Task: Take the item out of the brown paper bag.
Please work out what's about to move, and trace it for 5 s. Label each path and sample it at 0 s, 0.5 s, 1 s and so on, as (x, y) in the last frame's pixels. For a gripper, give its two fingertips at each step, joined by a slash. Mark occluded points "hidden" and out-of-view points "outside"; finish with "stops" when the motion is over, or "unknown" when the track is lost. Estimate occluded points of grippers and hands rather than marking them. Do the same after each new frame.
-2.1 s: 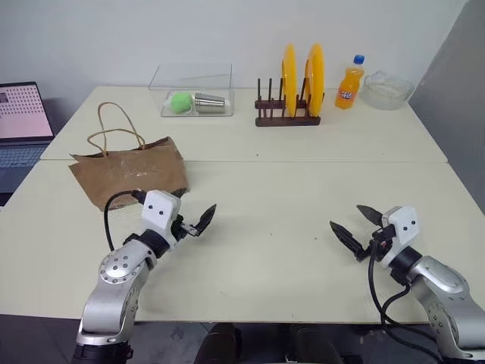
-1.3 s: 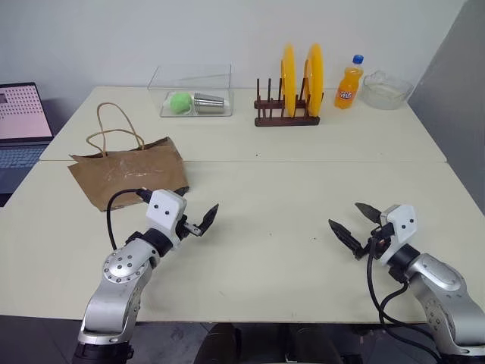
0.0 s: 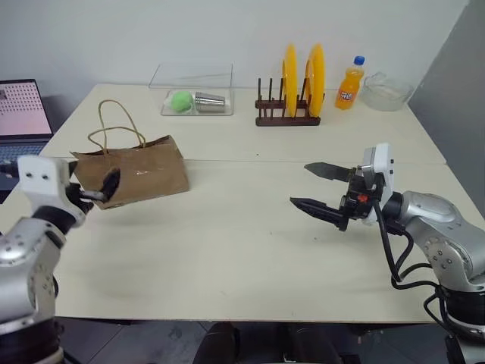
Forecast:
brown paper bag: (129, 171) (129, 171) (129, 171) (127, 170) (158, 154) (192, 147) (226, 142) (255, 142) (271, 142) (253, 152) (245, 155)
left gripper: (77, 161)/(119, 168) (74, 135)/(109, 140) (87, 124)/(111, 127) (98, 118)/(101, 121) (134, 92)/(138, 95) (177, 81)/(180, 84) (217, 70)/(221, 73) (254, 69)/(257, 72) (268, 71)/(271, 74) (255, 99)/(257, 102) (242, 112)/(245, 115)
right gripper: (304, 166)/(289, 199) (302, 164)/(287, 196) (307, 165)/(291, 197) (310, 165)/(293, 196) (317, 168)/(300, 200) (325, 182)/(309, 214) (332, 193)/(316, 227) (337, 205)/(322, 238) (340, 214)/(325, 247) (342, 202)/(325, 236) (338, 196)/(321, 229)

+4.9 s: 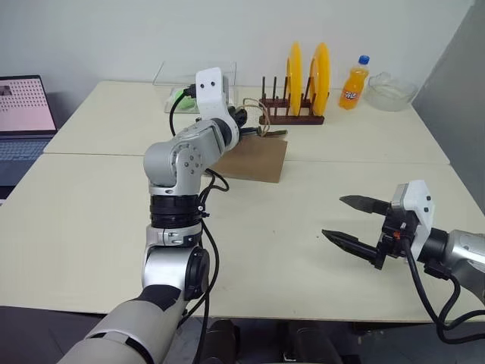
brown paper bag: (246, 155) (241, 154) (238, 152) (238, 152) (238, 152) (235, 152) (231, 152) (227, 152) (225, 157) (223, 182) (224, 194)
left gripper: (244, 110)/(246, 113) (236, 121)/(238, 124) (233, 124)/(236, 127) (212, 135)/(216, 137) (182, 156)/(187, 161) (178, 166)/(179, 169) (172, 170)/(173, 173) (168, 174)/(170, 177) (148, 199)/(149, 201) (155, 208)/(155, 210) (164, 211)/(164, 214)
right gripper: (339, 198)/(321, 231) (336, 189)/(318, 221) (333, 190)/(314, 221) (331, 190)/(312, 222) (330, 186)/(311, 215) (305, 163)/(291, 184) (278, 141)/(271, 153) (253, 127)/(252, 130) (242, 137)/(242, 140) (240, 173)/(241, 176) (238, 171)/(239, 173)

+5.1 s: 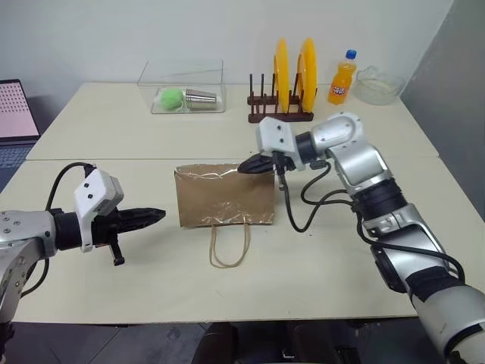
brown paper bag: (225, 196) (225, 196) (225, 196) (225, 196) (225, 196) (225, 194) (225, 192) (226, 189) (225, 187) (225, 186) (230, 183)
left gripper: (165, 212)/(165, 214) (176, 211)/(176, 213) (180, 208)/(183, 231) (199, 210)/(193, 249) (228, 221)/(216, 252) (232, 225)/(228, 233) (232, 215)/(231, 217) (234, 209)/(234, 211) (235, 205)/(234, 208) (234, 199)/(234, 202) (233, 173)/(232, 176)
right gripper: (237, 168)/(238, 171) (265, 186)/(265, 188) (284, 197)/(285, 199) (289, 210)/(289, 212) (291, 226)/(291, 228) (289, 230)/(290, 239) (276, 238)/(278, 254) (250, 242)/(256, 257) (235, 243)/(242, 255) (234, 247)/(236, 249) (236, 247)/(238, 250)

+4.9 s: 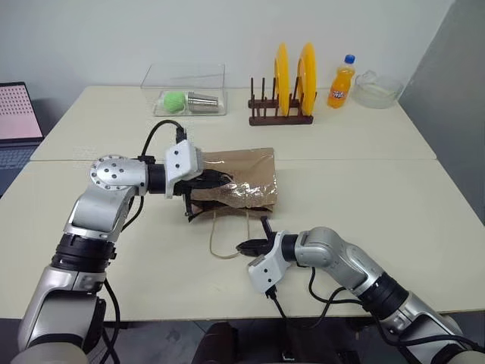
brown paper bag: (230, 183) (230, 182) (230, 182) (230, 184) (228, 184) (226, 181) (225, 177) (222, 173) (224, 174) stops
left gripper: (233, 177)/(232, 180) (233, 158)/(233, 161) (234, 139)/(234, 142) (234, 146)/(233, 149) (231, 143)/(231, 146) (230, 142)/(230, 145) (230, 140)/(230, 143) (230, 139)/(229, 142) (231, 135)/(230, 138) (232, 130)/(231, 133) (233, 125)/(232, 128)
right gripper: (236, 247)/(237, 249) (236, 245)/(240, 252) (237, 243)/(242, 254) (256, 227)/(264, 266) (235, 178)/(229, 217) (229, 175)/(226, 205) (233, 171)/(229, 197) (232, 167)/(229, 193) (233, 168)/(231, 194) (232, 166)/(231, 191) (230, 164)/(232, 188)

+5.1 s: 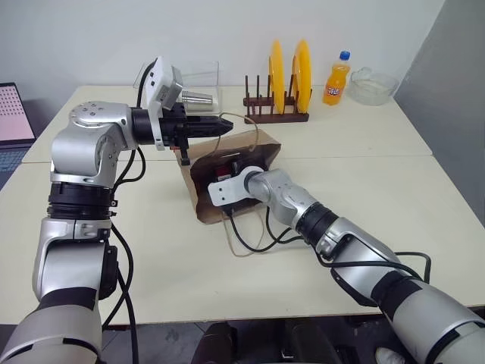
brown paper bag: (228, 174) (226, 174) (224, 174) (223, 173) (222, 168) (225, 167) (227, 167) (225, 167) (224, 167) (222, 164) (218, 160)
cola bottle with red cap: (227, 175) (226, 175) (225, 175) (224, 173) (222, 164) (259, 159) (315, 153) (360, 180) (359, 194) stops
left gripper: (233, 124)/(233, 127) (233, 125)/(232, 128) (232, 126)/(231, 129) (232, 126)/(231, 129) (234, 121)/(234, 124) (238, 119)/(237, 122) (238, 120)/(238, 123) (237, 122)/(237, 126) (234, 122)/(233, 125) (208, 112)/(217, 124) (170, 95)/(194, 122)
right gripper: (230, 164)/(232, 187) (229, 164)/(232, 187) (229, 164)/(231, 187) (229, 161)/(231, 185) (231, 153)/(231, 178) (268, 146)/(265, 175) (323, 137)/(316, 170) (371, 171)/(359, 194) (364, 160)/(370, 188) (346, 144)/(351, 176) (320, 143)/(305, 178)

